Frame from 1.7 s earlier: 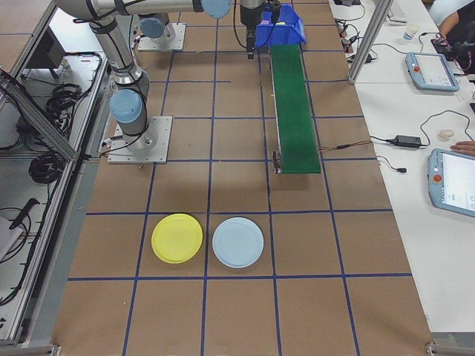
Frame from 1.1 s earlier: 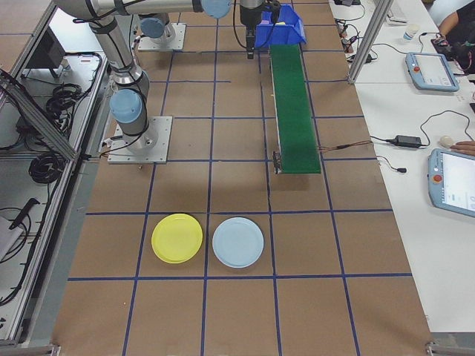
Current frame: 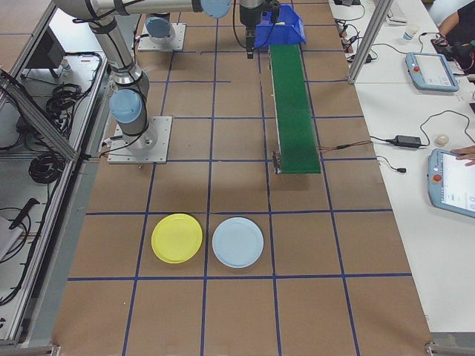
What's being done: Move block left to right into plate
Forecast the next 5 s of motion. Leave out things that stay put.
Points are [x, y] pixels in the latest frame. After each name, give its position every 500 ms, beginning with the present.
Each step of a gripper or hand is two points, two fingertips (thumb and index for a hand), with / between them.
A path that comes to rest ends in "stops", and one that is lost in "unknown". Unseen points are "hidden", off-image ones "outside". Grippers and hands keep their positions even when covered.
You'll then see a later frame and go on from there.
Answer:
blue-grey teach pendant: [458, 182] [461, 196] [462, 201] stops
small round beige object: [442, 140] [442, 140] [446, 140] [452, 139] [459, 138] hidden hidden hidden hidden hidden [470, 143]
human hand: [465, 165]/[456, 158] [466, 176]/[456, 171] [466, 172]/[457, 167] [466, 158]/[458, 151] [465, 143]/[460, 136] outside outside outside outside outside outside
robot's left gripper: [265, 6]/[266, 15] [265, 15]/[266, 24] [263, 20]/[265, 29] [264, 21]/[265, 30] [264, 22]/[265, 29] [264, 24]/[264, 27] [265, 21]/[265, 21] [269, 5]/[269, 5] [275, 10]/[275, 10] [285, 30]/[285, 31] [284, 32]/[285, 42]

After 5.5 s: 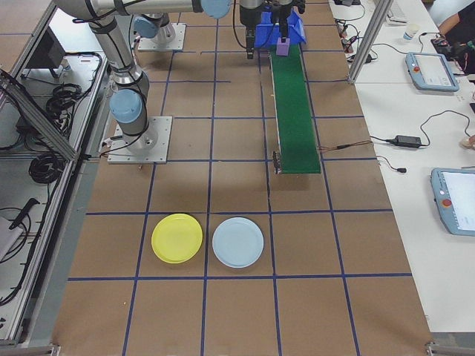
purple block: [283, 47] [283, 51] [284, 55] [285, 59] [285, 63] [286, 68] [286, 72] [287, 78] [288, 83] [289, 87] [289, 92]
yellow block: hidden hidden hidden hidden hidden hidden [284, 18] [285, 16] [286, 24] [286, 38] [285, 46]
small round beige object: [467, 144] [457, 137] [447, 130] [443, 129] [440, 130] [437, 131] [434, 132] stops
robot's left gripper: [283, 30]/[285, 41] [283, 15]/[286, 25] [286, 7]/[291, 17] [287, 10]/[295, 18] [283, 21]/[291, 29] [282, 31]/[285, 33] [285, 23]/[287, 25] [286, 9]/[288, 11] [289, 21]/[289, 24] [288, 38]/[289, 45] [288, 40]/[287, 50]
robot's right gripper: [252, 43]/[251, 58] [252, 44]/[251, 59] [251, 44]/[250, 59] [252, 44]/[250, 59] [251, 44]/[250, 59] [252, 44]/[251, 59] [252, 45]/[251, 60] [253, 46]/[252, 61] [253, 47]/[252, 62] [255, 51]/[254, 66] [257, 54]/[255, 69]

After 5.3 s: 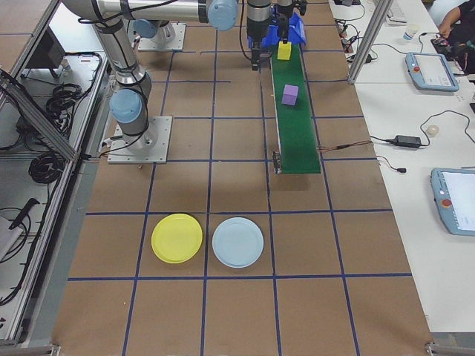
purple block: [289, 95] [291, 100] [292, 106] [292, 111] [293, 117] [294, 123] [294, 128] [294, 135] [294, 144] [292, 159] [289, 178]
yellow block: [284, 50] [285, 55] [285, 59] [286, 63] [287, 68] [288, 71] hidden hidden hidden [291, 91] [291, 97]
robot's left gripper: [287, 32]/[286, 43] outside/[271, 7] outside outside outside outside outside outside outside stops
robot's right gripper: [258, 55]/[256, 70] [258, 57]/[255, 72] [258, 57]/[255, 72] [261, 60]/[259, 75] [284, 83]/[283, 99] [300, 104]/[298, 120] [301, 114]/[298, 131] [300, 123]/[297, 140] [297, 135]/[293, 152] [291, 151]/[290, 156] [290, 167]/[289, 170]

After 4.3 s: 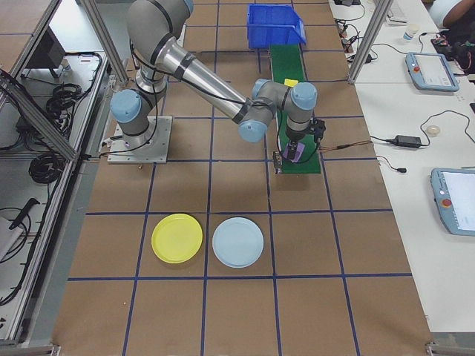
purple block: [294, 151] [290, 170] [285, 190] [241, 228] [236, 236] [233, 243] stops
yellow block: [291, 89] [291, 94] [292, 100] [292, 105] [293, 111] [294, 117] [295, 122] [296, 128] [296, 134] [297, 140] [297, 144]
robot's right gripper: [294, 142]/[291, 156] [290, 159]/[289, 162] [280, 188]/[280, 192] [236, 224]/[237, 231] [225, 227]/[229, 251] [230, 228]/[235, 252] [253, 199]/[259, 222] [287, 154]/[291, 176] [306, 125]/[304, 147] [306, 123]/[302, 144] [299, 140]/[297, 148]

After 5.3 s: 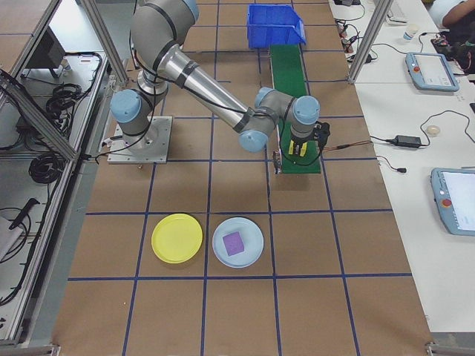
yellow block: [298, 146] [265, 177] [232, 208] [209, 225] [196, 229] [183, 233] stops
robot's right gripper: [299, 142]/[297, 150] [284, 161]/[283, 169] [243, 200]/[242, 210] [193, 226]/[192, 237] [181, 224]/[179, 248] [182, 222]/[180, 247] [199, 200]/[200, 227] [219, 145]/[218, 170] [230, 98]/[233, 120] [236, 64]/[244, 82] [246, 48]/[250, 63]

